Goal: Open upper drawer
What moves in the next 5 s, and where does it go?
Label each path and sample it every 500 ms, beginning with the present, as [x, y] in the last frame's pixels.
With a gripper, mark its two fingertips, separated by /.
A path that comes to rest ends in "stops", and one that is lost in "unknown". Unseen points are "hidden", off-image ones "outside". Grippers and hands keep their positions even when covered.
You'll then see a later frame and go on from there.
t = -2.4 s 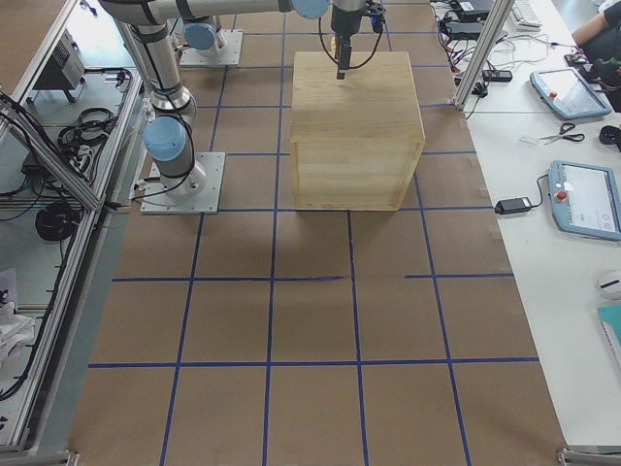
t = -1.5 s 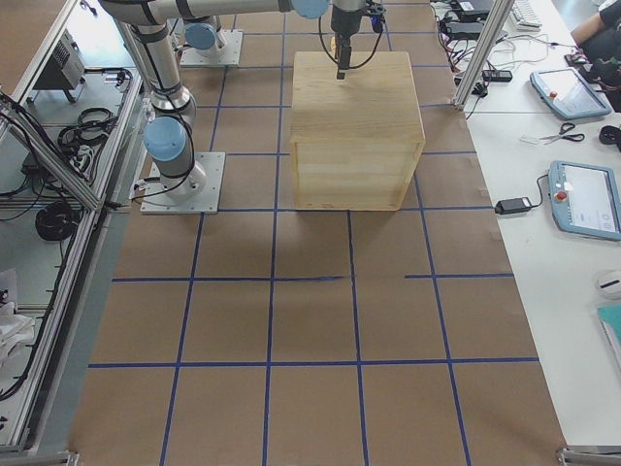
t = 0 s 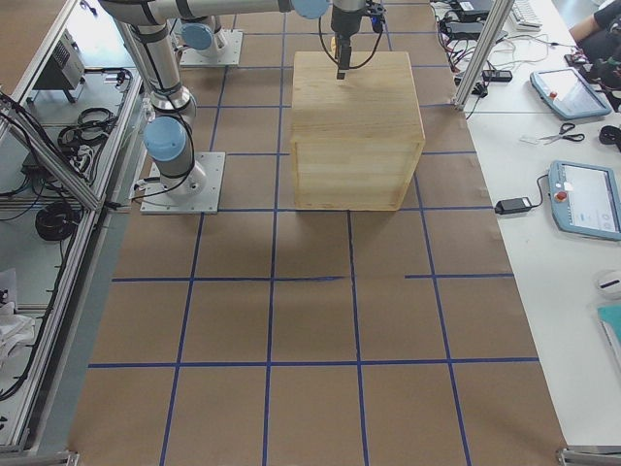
robot's left gripper: outside [339, 1]/[342, 10] [344, 22]/[347, 30] [348, 41]/[352, 47] [348, 57]/[351, 63] [347, 64]/[350, 70] [347, 66]/[350, 72] stops

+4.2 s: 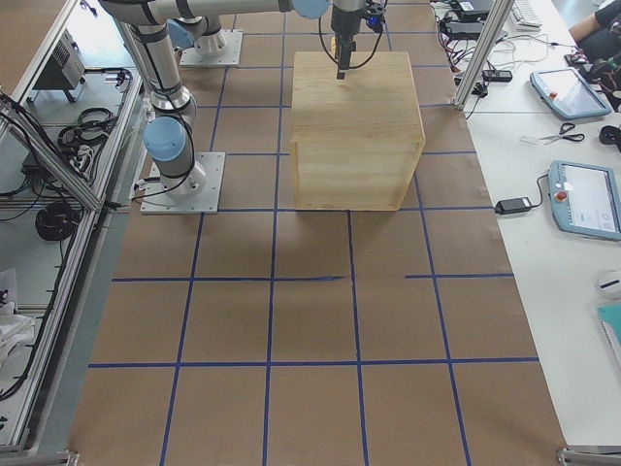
robot's left gripper: [348, 68]/[351, 76] [348, 67]/[351, 76] [347, 67]/[350, 75] [347, 65]/[349, 74] [347, 62]/[349, 72] [348, 59]/[350, 68] [348, 57]/[351, 66] [350, 55]/[352, 64] [350, 54]/[352, 63] [352, 51]/[354, 60] [352, 47]/[354, 56]

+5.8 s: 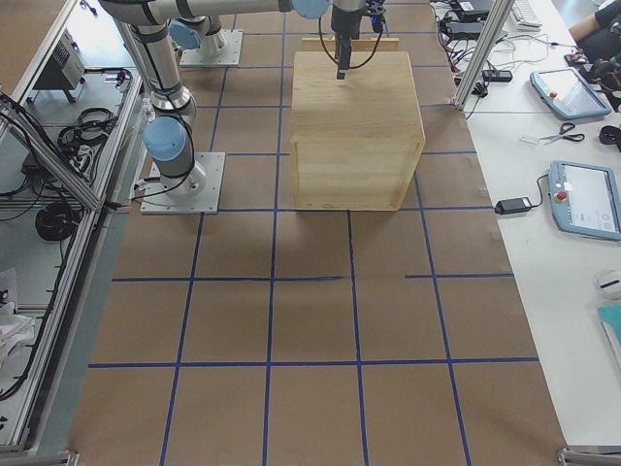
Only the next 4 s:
robot's left gripper: [354, 44]/[355, 54] [354, 41]/[356, 51] [355, 39]/[356, 49] [355, 39]/[356, 48] [356, 35]/[357, 44] [356, 33]/[357, 43] [356, 27]/[357, 37] outside/[350, 8] outside

